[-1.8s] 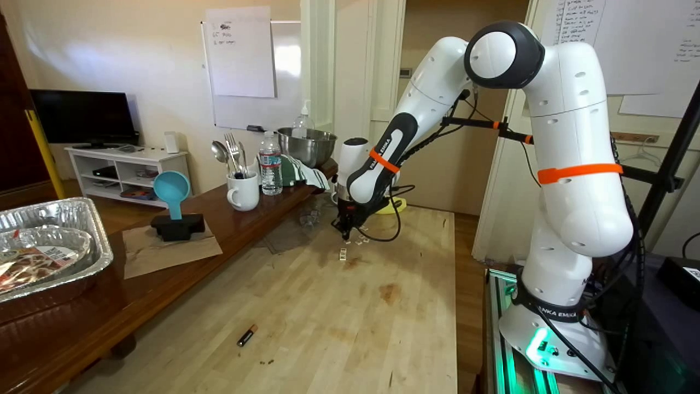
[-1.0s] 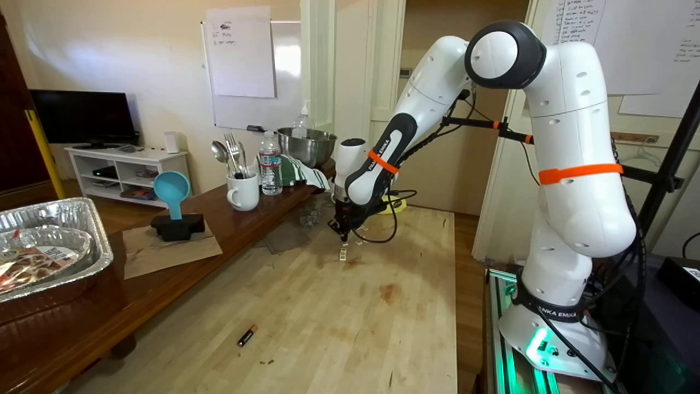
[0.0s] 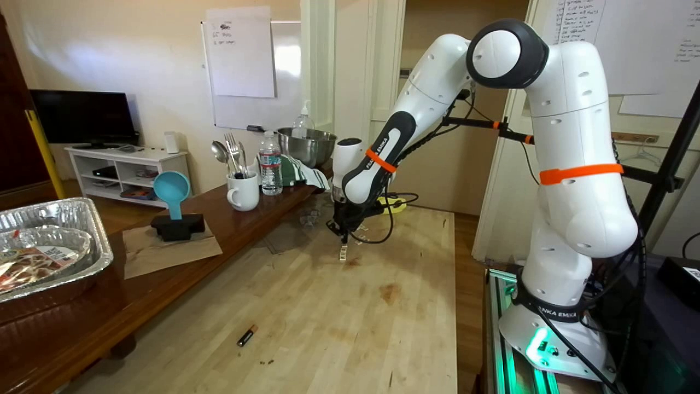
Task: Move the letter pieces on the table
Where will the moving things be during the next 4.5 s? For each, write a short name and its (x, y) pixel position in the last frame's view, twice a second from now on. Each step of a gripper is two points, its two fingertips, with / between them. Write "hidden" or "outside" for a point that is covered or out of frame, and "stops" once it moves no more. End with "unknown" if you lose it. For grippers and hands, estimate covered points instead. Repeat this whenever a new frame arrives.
gripper: (345, 242)/(345, 242) (345, 243)/(345, 243) (345, 244)/(345, 245) (345, 245)/(345, 245) (345, 244)/(345, 244) (342, 239)/(342, 239) (337, 237)/(337, 237) (339, 237)/(337, 240) (344, 229)/(338, 240) (347, 224)/(341, 239)

